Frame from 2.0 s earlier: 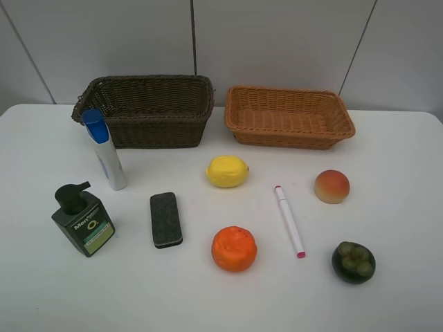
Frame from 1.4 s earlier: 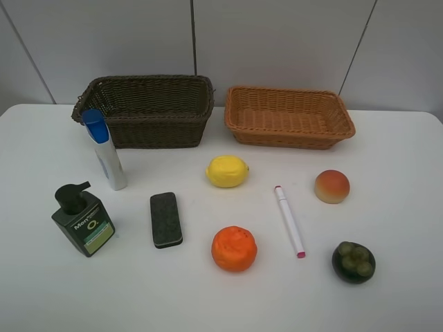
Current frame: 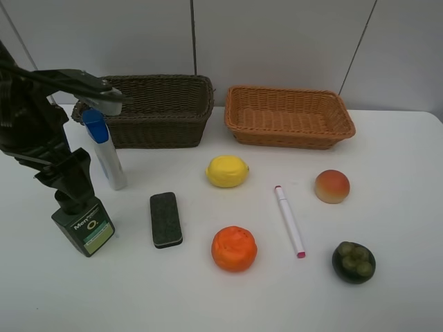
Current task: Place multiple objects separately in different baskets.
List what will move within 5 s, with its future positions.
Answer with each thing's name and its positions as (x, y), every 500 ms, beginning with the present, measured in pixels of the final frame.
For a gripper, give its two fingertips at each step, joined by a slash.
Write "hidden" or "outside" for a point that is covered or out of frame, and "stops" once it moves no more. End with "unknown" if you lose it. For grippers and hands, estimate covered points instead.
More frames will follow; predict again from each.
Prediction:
dark green pump bottle: (82, 221) (82, 221) (82, 221) (82, 223) (75, 211) (129, 103) (141, 71) (139, 109) stops
left gripper: (62, 187)/(84, 206) (69, 199)/(93, 219) (75, 211)/(101, 231) (75, 216)/(97, 232) (66, 201)/(89, 214) (116, 100)/(141, 103) (127, 75)/(152, 71) (111, 87)/(148, 81) (93, 66)/(138, 57) (62, 85)/(116, 70) (53, 151)/(109, 137)

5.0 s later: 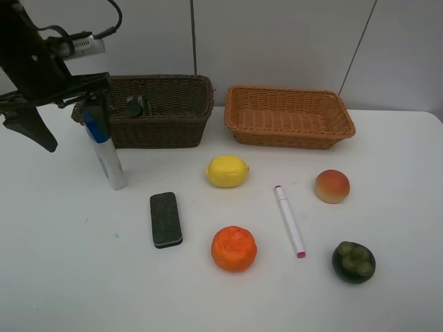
dark green pump bottle: (137, 111) (137, 111) (137, 111) (137, 111) (137, 111) (137, 111) (137, 111) (137, 111) (165, 114) stops
white bottle with blue cap: (105, 150) (103, 152) (102, 154) (98, 154) (120, 47) (115, 41) (106, 88) (120, 95) (149, 103) stops
left gripper: (53, 151)/(109, 137) (63, 155)/(109, 144) (73, 160)/(110, 151) (79, 158)/(104, 153) (96, 49)/(118, 40) (96, 42)/(117, 39) (92, 88)/(111, 89) (65, 94)/(109, 98) (64, 55)/(114, 51) (105, 125)/(160, 124) (129, 189)/(184, 191)

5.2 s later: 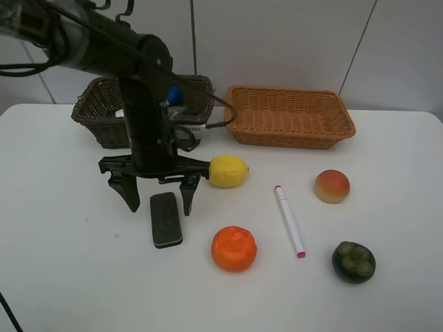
black and blue board eraser: (166, 220) (166, 220) (166, 215) (164, 172) (139, 71) (120, 86) (119, 103) (116, 107) (116, 107) (116, 107) hidden
left gripper: (134, 212)/(187, 216) (141, 218)/(186, 222) (148, 217)/(185, 222) (148, 172)/(181, 176) (125, 69)/(154, 69) (86, 88)/(126, 82) (83, 80)/(132, 78) (167, 101)/(215, 116) (198, 163)/(231, 199) (215, 215)/(236, 264) (221, 229)/(244, 275)

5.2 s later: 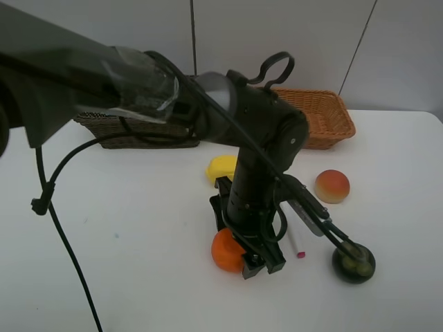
orange tangerine: (234, 248) (235, 252) (249, 234) (288, 138) (261, 109) (266, 104) (258, 115) (253, 118) stops
left gripper: (223, 234)/(246, 278) (223, 240)/(243, 282) (237, 224)/(258, 261) (272, 131)/(303, 157) (245, 108)/(276, 117) (235, 98)/(272, 106) (193, 94)/(234, 104) (66, 109)/(101, 113) outside outside outside

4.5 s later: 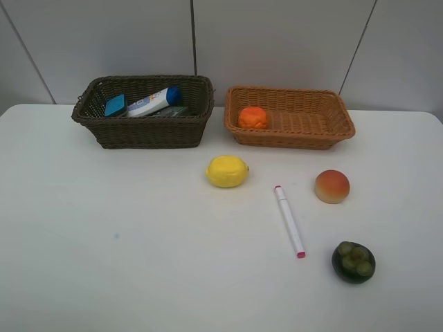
dark mangosteen: (354, 262) (354, 262) (354, 262) (354, 262) (354, 262) (354, 262) (354, 262) (353, 262) (343, 264) stops
right gripper: outside outside outside outside outside (367, 204)/(426, 218) (341, 238)/(401, 238) (322, 259)/(382, 254) (314, 270)/(371, 266) (317, 276)/(367, 273) (320, 282)/(363, 279)

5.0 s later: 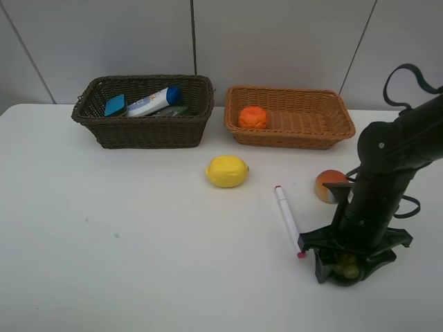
dark mangosteen: (344, 266) (340, 212) (328, 120) (312, 103) (304, 107) stops
red-yellow peach: (332, 186) hidden (332, 186) (332, 186) (332, 186) (332, 186) (332, 186) (331, 180) (325, 149) (319, 118) (315, 120)
right gripper: (320, 282)/(363, 279) (315, 228)/(359, 222) (308, 131)/(343, 130) (294, 110)/(331, 108) (294, 100)/(337, 99) (316, 148)/(364, 146) (315, 183)/(361, 181) (307, 185)/(350, 182) (305, 152)/(343, 149) (303, 120)/(336, 116) (298, 118)/(335, 114)

